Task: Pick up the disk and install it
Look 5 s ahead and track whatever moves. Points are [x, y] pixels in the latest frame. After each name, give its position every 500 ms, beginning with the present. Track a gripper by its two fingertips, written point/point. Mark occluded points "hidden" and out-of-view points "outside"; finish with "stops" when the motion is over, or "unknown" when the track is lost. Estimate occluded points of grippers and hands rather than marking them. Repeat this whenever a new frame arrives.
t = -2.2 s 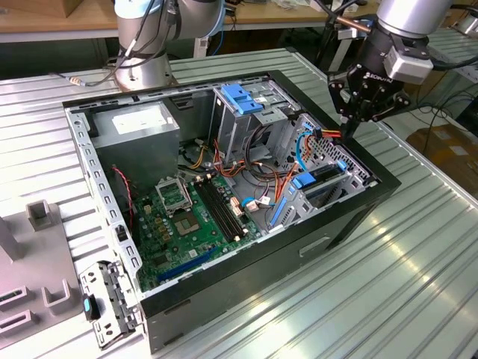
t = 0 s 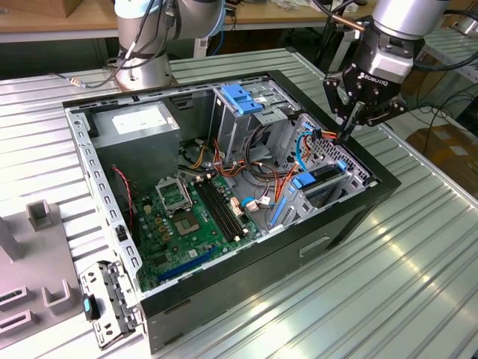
black SATA power connector: [340, 139] [339, 140] [338, 140] [337, 140] [337, 141] [336, 141] [335, 141] [335, 143] [334, 145] [334, 147] [333, 150]
gripper: [342, 134]/[346, 135] [342, 135]/[346, 136] [341, 135]/[345, 137] [339, 136]/[343, 138] [339, 137]/[342, 139] [338, 137]/[342, 140] [338, 138]/[342, 140] [337, 138]/[340, 141] [334, 139]/[337, 142] [334, 140]/[337, 142] [338, 145]/[341, 148]

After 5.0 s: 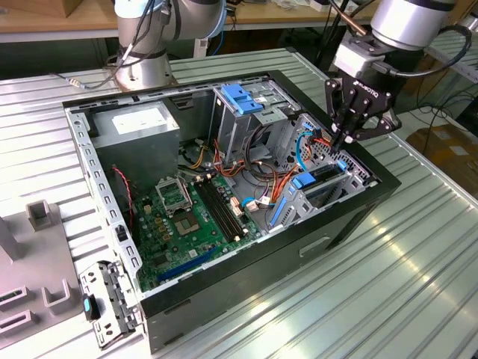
black SATA power connector: [333, 150] [332, 152] [332, 154] [331, 157] [330, 158] [330, 160] [329, 161] stops
gripper: [338, 145]/[341, 148] [338, 148]/[341, 151] [337, 151]/[340, 153] [336, 152]/[339, 154] [334, 154]/[336, 157] [334, 158]/[337, 161] stops

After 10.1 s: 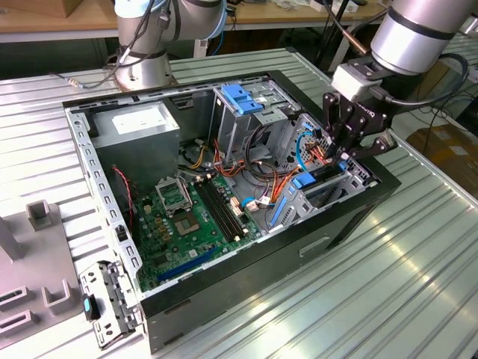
gripper: [331, 156]/[337, 162] [335, 157]/[336, 158] [335, 158]/[335, 158] [335, 157]/[335, 158] [335, 157]/[335, 158] [335, 157]/[335, 157] [335, 153]/[336, 154] [336, 152]/[336, 152] [337, 150]/[337, 150] [341, 142]/[342, 143] [339, 139]/[340, 139]

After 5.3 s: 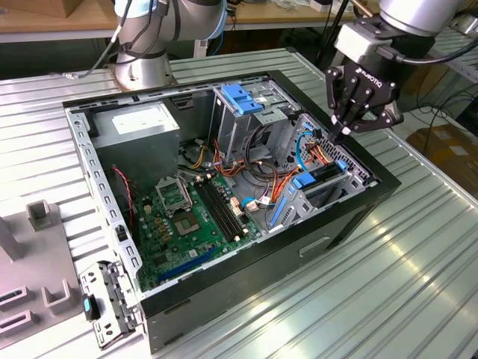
gripper: [336, 138]/[336, 139] [329, 137]/[329, 138] [318, 127]/[318, 127] [319, 127]/[319, 127] [316, 126]/[319, 128] [315, 125]/[318, 128] [313, 125]/[320, 130] [313, 128]/[320, 133] [317, 132]/[317, 133] [315, 133]/[320, 136] [314, 133]/[323, 139]

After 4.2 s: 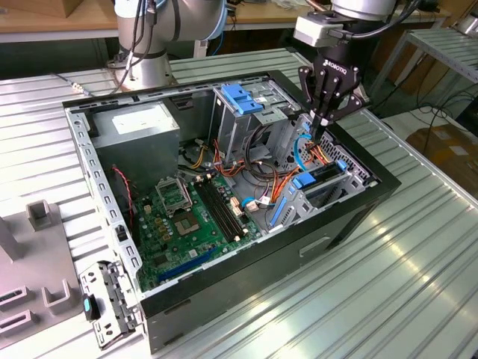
blue SATA data cable plug: [315, 138] [315, 138] [315, 138] [315, 139] [314, 144] [315, 147] [320, 153] [322, 157] stops
gripper: [317, 133]/[318, 133] [314, 132]/[322, 138] [317, 136]/[321, 138] [318, 137]/[321, 139] [318, 142]/[321, 144] [318, 146]/[321, 148] [324, 153]/[326, 155] [326, 159]/[329, 161] stops

